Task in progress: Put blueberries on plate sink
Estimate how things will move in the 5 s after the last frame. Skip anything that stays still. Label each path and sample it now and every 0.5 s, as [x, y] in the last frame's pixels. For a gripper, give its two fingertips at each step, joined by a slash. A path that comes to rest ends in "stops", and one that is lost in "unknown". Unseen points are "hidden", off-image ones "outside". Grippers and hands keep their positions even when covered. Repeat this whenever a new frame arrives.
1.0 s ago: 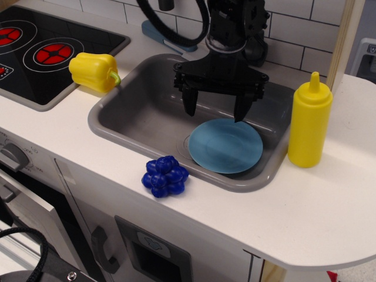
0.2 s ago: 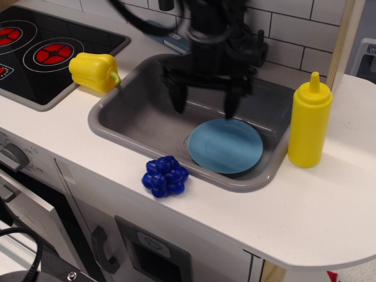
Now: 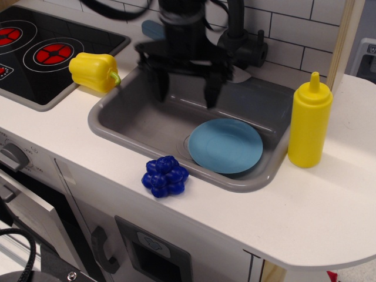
dark blue blueberry cluster: [165, 176] [165, 176] [165, 176] [165, 176] [165, 176] [167, 177] [166, 179] [187, 144] [217, 120] [215, 122] [228, 142]
black robot gripper: [161, 101]/[210, 107] [149, 123]/[200, 135] [137, 145]/[189, 163] [136, 158]/[188, 174] [135, 171]/[187, 185] [142, 178]/[192, 193] [142, 183]/[190, 196] [163, 152]/[214, 158] [194, 129]/[240, 130] [193, 131]/[237, 131] [204, 140]/[249, 140]

